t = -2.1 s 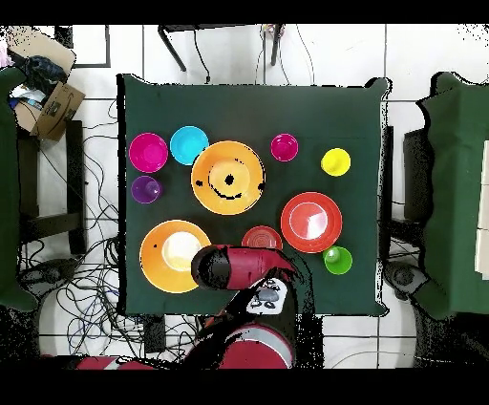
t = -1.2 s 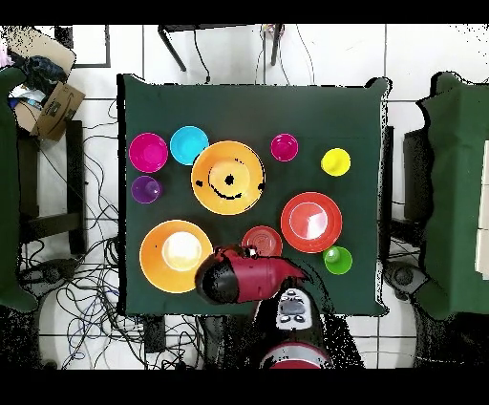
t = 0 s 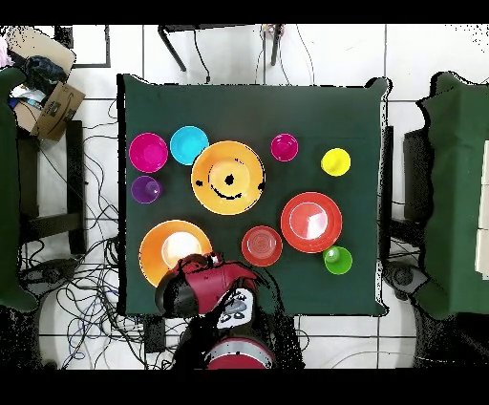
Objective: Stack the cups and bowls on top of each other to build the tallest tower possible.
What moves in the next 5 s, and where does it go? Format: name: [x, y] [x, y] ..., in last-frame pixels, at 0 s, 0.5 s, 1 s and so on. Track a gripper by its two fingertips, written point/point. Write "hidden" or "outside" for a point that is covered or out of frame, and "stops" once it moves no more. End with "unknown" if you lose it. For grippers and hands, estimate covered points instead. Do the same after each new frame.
light blue cup: [189, 145] [189, 145] [189, 145] [189, 145] [189, 145] [189, 145] [189, 145] [189, 144] [186, 139] [182, 134] [181, 133]
large orange bowl: [228, 177] [228, 177] [228, 177] [228, 177] [228, 177] [228, 177] [228, 177] [227, 175] [224, 171] [220, 166] [219, 166]
gripper: [202, 255]/[215, 252] [204, 253]/[218, 250] [200, 253]/[213, 250] [192, 240]/[207, 238] [190, 230]/[205, 228] [191, 200]/[206, 201] [184, 167]/[198, 170] [188, 147]/[202, 151] [192, 135]/[206, 139] [193, 129]/[207, 132] [192, 129]/[206, 133]

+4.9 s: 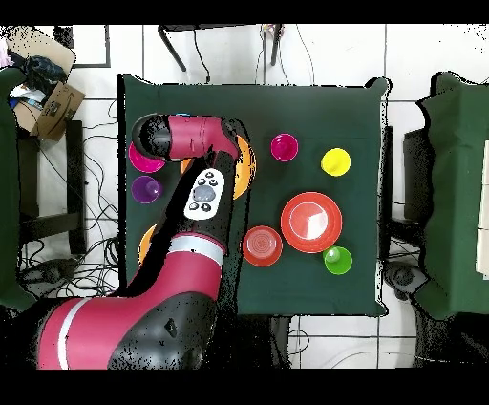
gripper: [192, 129]/[206, 133] [189, 127]/[204, 130] [186, 112]/[202, 116] [190, 103]/[205, 106] [195, 114]/[209, 117] [190, 122]/[204, 125] [190, 121]/[203, 125] [189, 122]/[202, 125] [191, 124]/[205, 127] [194, 128]/[208, 130] [192, 136]/[205, 138]

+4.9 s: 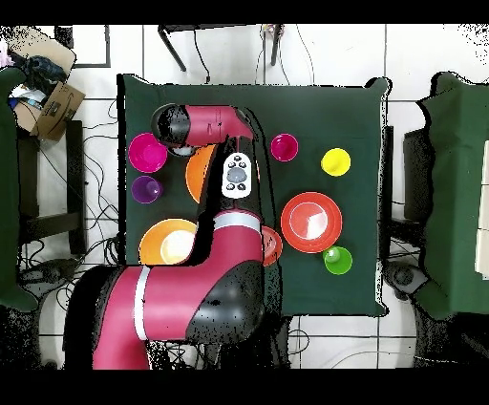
gripper: [192, 135]/[206, 137] [191, 138]/[205, 140] [189, 139]/[202, 141] [185, 142]/[199, 144] [186, 142]/[200, 144] [188, 138]/[196, 139] [192, 134]/[192, 134] [196, 146]/[196, 146] [190, 147]/[190, 147] [197, 150]/[197, 150] [217, 166]/[217, 166]

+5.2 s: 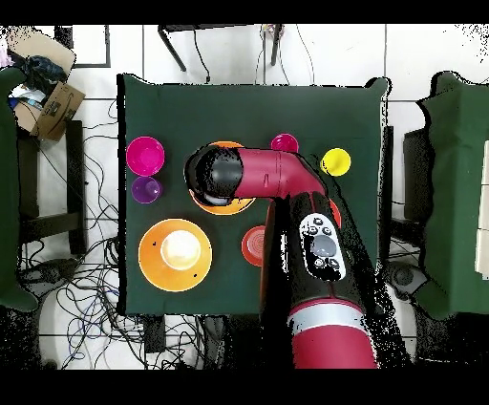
light blue cup: hidden hidden [211, 188] [210, 189] [210, 191] [212, 184] [217, 175] [224, 167] stops
gripper: [223, 174]/[223, 174] [229, 187]/[229, 187] [229, 186]/[229, 186] [227, 186]/[227, 186] [227, 192]/[227, 192] [229, 181]/[229, 181] [230, 166]/[230, 166] [230, 158]/[243, 160] [232, 165]/[246, 168] [230, 154]/[245, 157] [225, 139]/[241, 142]

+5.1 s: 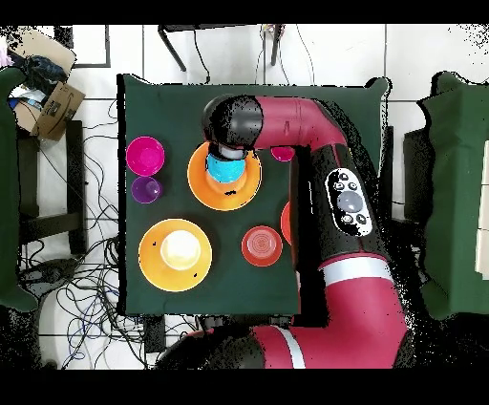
gripper: [226, 141]/[242, 144] [226, 121]/[242, 124] [231, 109]/[247, 112] [239, 104]/[255, 108] [255, 105]/[271, 108] [262, 106]/[278, 109] [266, 108]/[282, 111] [269, 118]/[284, 120] [277, 131]/[292, 135] [285, 134]/[285, 134] [282, 134]/[282, 134]

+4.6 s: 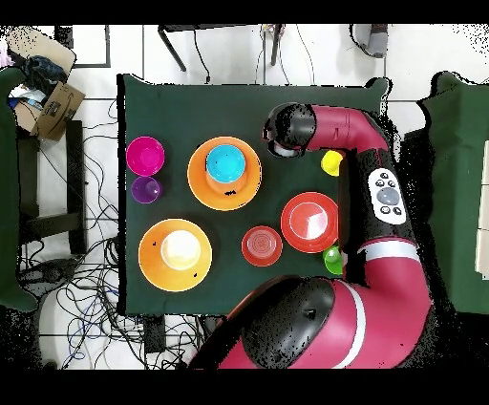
gripper: [283, 134]/[283, 134] [280, 134]/[280, 134] [270, 134]/[284, 137] [270, 134]/[284, 137] [280, 135]/[280, 136] [283, 136]/[283, 136] [278, 139]/[278, 139] [257, 129]/[257, 129] [228, 114]/[228, 114] [212, 123]/[212, 123] [216, 129]/[216, 129]

